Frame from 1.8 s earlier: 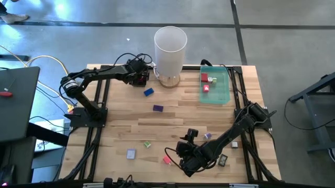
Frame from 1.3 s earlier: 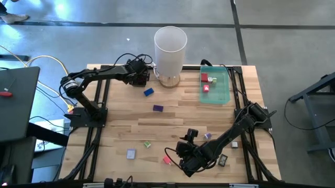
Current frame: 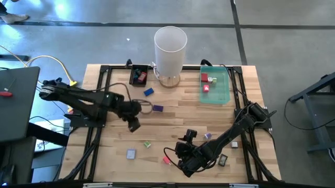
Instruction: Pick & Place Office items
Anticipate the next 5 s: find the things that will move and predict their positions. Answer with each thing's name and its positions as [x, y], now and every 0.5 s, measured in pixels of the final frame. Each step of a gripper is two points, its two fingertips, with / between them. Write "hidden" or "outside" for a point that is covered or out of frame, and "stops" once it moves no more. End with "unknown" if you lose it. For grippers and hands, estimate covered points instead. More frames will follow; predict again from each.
robot's left gripper: [136, 120]/[139, 124] [142, 135]/[141, 141] [143, 140]/[142, 146] [144, 138]/[142, 146] [146, 141]/[143, 149] [149, 141]/[146, 150] [148, 141]/[145, 149] [147, 143]/[145, 148] [147, 143]/[146, 147] [146, 142]/[145, 146] [147, 136]/[147, 141]
robot's right gripper: [177, 146]/[179, 138] [176, 145]/[179, 138] [176, 145]/[178, 137] [176, 146]/[178, 138] [175, 146]/[178, 138] [175, 145]/[177, 137] [174, 144]/[176, 137] [173, 144]/[175, 136] [174, 148]/[176, 140] [170, 156]/[172, 148] [167, 155]/[170, 147]

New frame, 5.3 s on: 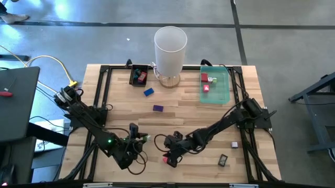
small green and white cube: [148, 138] [149, 137] [149, 135] [152, 133] [155, 130] [158, 128] [159, 129] [159, 129] [159, 129] [160, 132] [162, 134]
robot's left gripper: [148, 135]/[147, 139] [148, 134]/[148, 138] [149, 133]/[149, 137] [151, 130]/[151, 134] [154, 129]/[154, 133] [158, 126]/[158, 131] [158, 127]/[158, 131] [158, 126]/[159, 132] [159, 126]/[159, 133] [159, 131]/[158, 138] [159, 130]/[158, 141]
robot's right gripper: [164, 155]/[166, 148] [159, 151]/[160, 145] [155, 140]/[158, 136] [155, 137]/[157, 133] [154, 133]/[156, 130] [154, 132]/[156, 128] [154, 132]/[156, 128] [155, 132]/[156, 129] [155, 133]/[156, 130] [155, 135]/[157, 132] [156, 136]/[158, 133]

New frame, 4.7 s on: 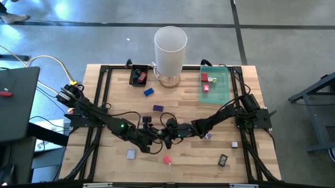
small green and white cube: [160, 133] [163, 135] [176, 131] [197, 115] hidden hidden hidden hidden hidden hidden hidden
robot's left gripper: [159, 131]/[158, 138] [159, 129]/[158, 141] [158, 135]/[156, 146] [157, 138]/[154, 150] stops
robot's right gripper: [156, 135]/[157, 132] [158, 138]/[159, 135] [172, 132]/[174, 129] [194, 115]/[197, 112] [209, 95]/[214, 93] [215, 89]/[219, 88] [214, 92]/[218, 91] [211, 94]/[216, 93] [210, 93]/[216, 92] [211, 86]/[218, 85] [204, 88]/[209, 84]

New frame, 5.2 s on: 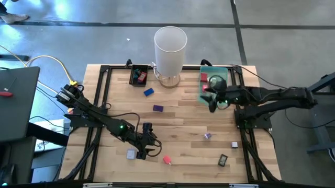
robot's left gripper: [157, 138]/[155, 150] [157, 138]/[155, 150] [158, 137]/[156, 149] [158, 138]/[156, 149] [158, 138]/[156, 149] [161, 134]/[159, 146] [164, 130]/[162, 141] stops
robot's right gripper: [200, 96]/[203, 90] [201, 119]/[202, 111] [202, 138]/[201, 129] [208, 156]/[211, 148] [217, 157]/[224, 152] [224, 164]/[232, 161] [218, 164]/[225, 162] [218, 161]/[226, 160] [220, 159]/[228, 158] [220, 163]/[227, 162] [213, 162]/[220, 161]

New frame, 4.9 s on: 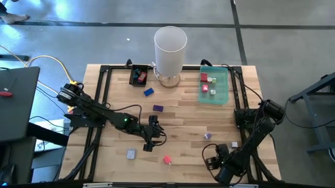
robot's right gripper: [214, 162]/[222, 160] [215, 163]/[221, 159] [214, 164]/[218, 158] [212, 164]/[215, 157] [219, 168]/[215, 160] [219, 170]/[214, 163] [222, 170]/[217, 164] [226, 168]/[219, 164] [227, 164]/[220, 160] [227, 162]/[220, 159] [226, 165]/[219, 161]

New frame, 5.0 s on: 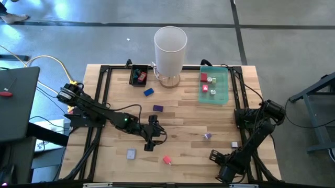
small black box: hidden hidden hidden [212, 159] [199, 158] [187, 157] [181, 159] [175, 161] [171, 163] stops
robot's left gripper: [164, 130]/[163, 141] [164, 130]/[163, 141] [164, 130]/[163, 141] [165, 130]/[164, 141] [165, 136]/[162, 147] [173, 141]/[170, 152] [177, 153]/[171, 165] [175, 159]/[166, 170] [172, 163]/[162, 174] [172, 164]/[164, 172] [172, 163]/[166, 170]
robot's right gripper: [226, 165]/[219, 161] [225, 166]/[218, 162] [222, 165]/[218, 162] [210, 161]/[208, 156] [195, 162]/[194, 157] [183, 165]/[183, 160] [178, 176]/[178, 171] [174, 174]/[174, 170] [172, 172]/[171, 168] [172, 172]/[171, 168] [169, 167]/[169, 163]

